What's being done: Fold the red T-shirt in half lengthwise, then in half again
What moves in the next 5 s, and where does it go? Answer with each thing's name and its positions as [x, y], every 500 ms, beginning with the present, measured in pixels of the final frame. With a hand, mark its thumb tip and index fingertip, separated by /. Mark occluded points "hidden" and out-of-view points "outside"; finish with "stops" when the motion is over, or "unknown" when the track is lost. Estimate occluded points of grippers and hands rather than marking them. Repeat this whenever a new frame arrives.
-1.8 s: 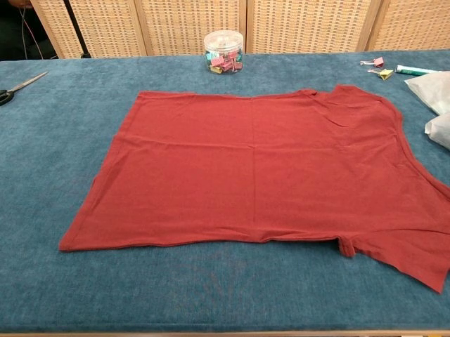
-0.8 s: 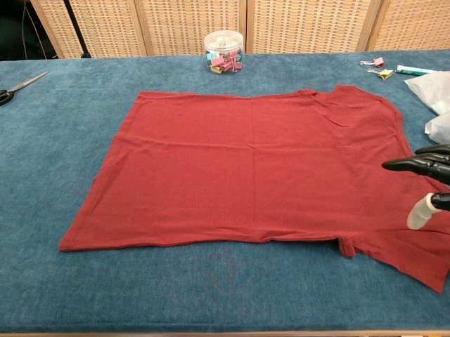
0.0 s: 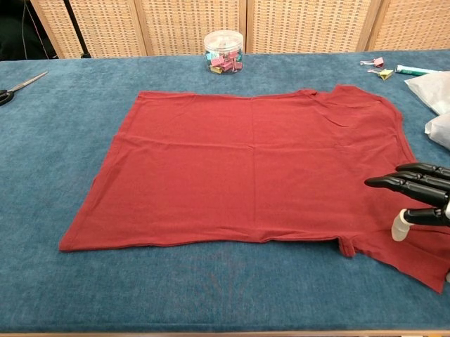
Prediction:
red T-shirt: [263, 176] [262, 174] [262, 174] [262, 174] [262, 174] [262, 174] [262, 174] [262, 174] [262, 174] [261, 174] [257, 188]
left robot hand: outside outside outside outside [25, 237]/[50, 192] [44, 247]/[66, 204] [65, 255]/[86, 214] [74, 244]/[91, 215] [78, 228]/[88, 214] [73, 220]/[78, 213] [50, 235]/[55, 228]
right robot hand: [447, 278]/[398, 239] [427, 253]/[397, 232] [419, 244]/[405, 238] [418, 241]/[407, 237] [420, 237]/[409, 233] [423, 235]/[412, 231] [425, 233]/[414, 229] [426, 232]/[416, 228] [426, 231]/[416, 228] [426, 235]/[416, 231] [434, 258]/[427, 254]

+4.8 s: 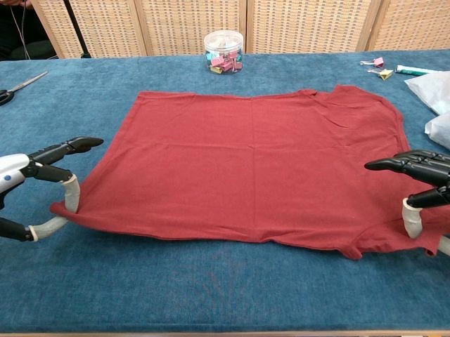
red T-shirt: [261, 173] [251, 210] [245, 244] [245, 263] [245, 274] [246, 251] [244, 216] [263, 197] [263, 191] [265, 182] [263, 183]
left robot hand: [68, 218]/[72, 211] [23, 262]/[30, 253] [3, 312]/[4, 300] [0, 334]/[0, 331] [0, 336]/[0, 336] [0, 305]/[0, 293] [27, 192]/[32, 184] [79, 152]/[84, 146] [95, 143]/[99, 137] [99, 144]/[103, 138] [104, 151]/[123, 115]
right robot hand: [425, 239]/[415, 236] [446, 286]/[444, 281] [449, 329]/[449, 328] [449, 336]/[449, 336] [449, 336]/[449, 336] [449, 312]/[449, 304] [449, 184]/[449, 178] [413, 139]/[403, 135] [388, 125]/[379, 120] [384, 119]/[376, 114] [386, 139]/[361, 108]

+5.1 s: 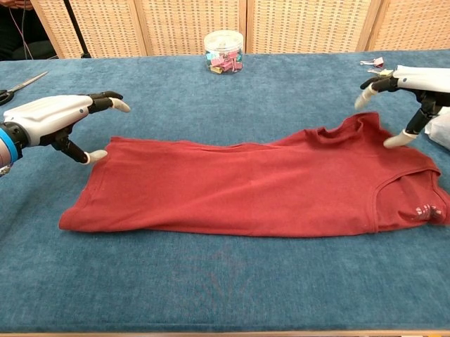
red T-shirt: [263, 183] [262, 184] [262, 184] [262, 184] [262, 184] [262, 184] [262, 184] [262, 184] [261, 184] [253, 181] [204, 171]
left robot hand: [105, 153]/[129, 110] [94, 146]/[118, 97] [46, 149]/[75, 93] [39, 152]/[68, 97] [66, 150]/[92, 104] [105, 160]/[124, 134] [107, 160]/[122, 142] [110, 161]/[124, 144] [111, 161]/[115, 149] [101, 154]/[105, 142] [57, 139]/[60, 128]
right robot hand: [386, 144]/[357, 107] [400, 131]/[371, 71] [449, 105]/[416, 43] outside outside outside outside outside outside outside outside

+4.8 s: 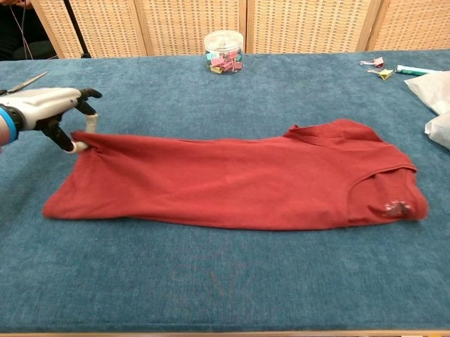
red T-shirt: [241, 178] [148, 162] [73, 150] [75, 151] [99, 149] [117, 148] [134, 148] [139, 149] stops
left robot hand: [87, 145]/[91, 134] [21, 131]/[25, 120] outside outside [18, 96]/[26, 84] [87, 87]/[96, 76] [134, 90]/[142, 80] [164, 104]/[171, 94] [185, 116]/[200, 76] [131, 111]/[148, 54] [100, 118]/[113, 83]

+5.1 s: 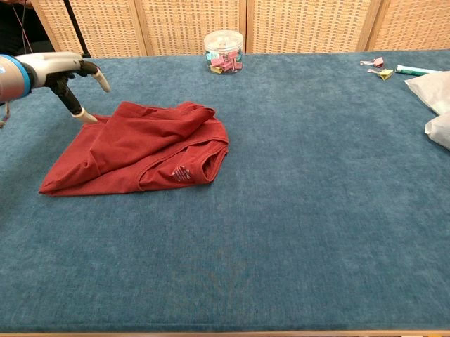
left robot hand: [96, 121]/[108, 91] [109, 119]/[116, 96] [116, 122]/[120, 103] [126, 122]/[126, 103] [127, 113]/[126, 103] [131, 111]/[131, 100] [146, 110]/[148, 98] [167, 125]/[170, 114] [188, 149]/[196, 127] [198, 171]/[218, 109] [201, 154]/[224, 84]

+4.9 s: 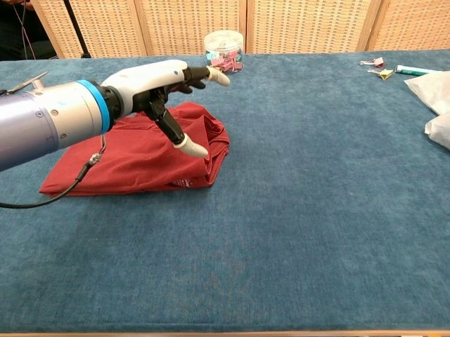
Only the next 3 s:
left robot hand: [207, 154]/[229, 84] [180, 154]/[207, 86] [162, 184]/[201, 113] [170, 210]/[211, 140] [184, 221]/[222, 151] [171, 193]/[208, 118] [113, 131]/[143, 48]

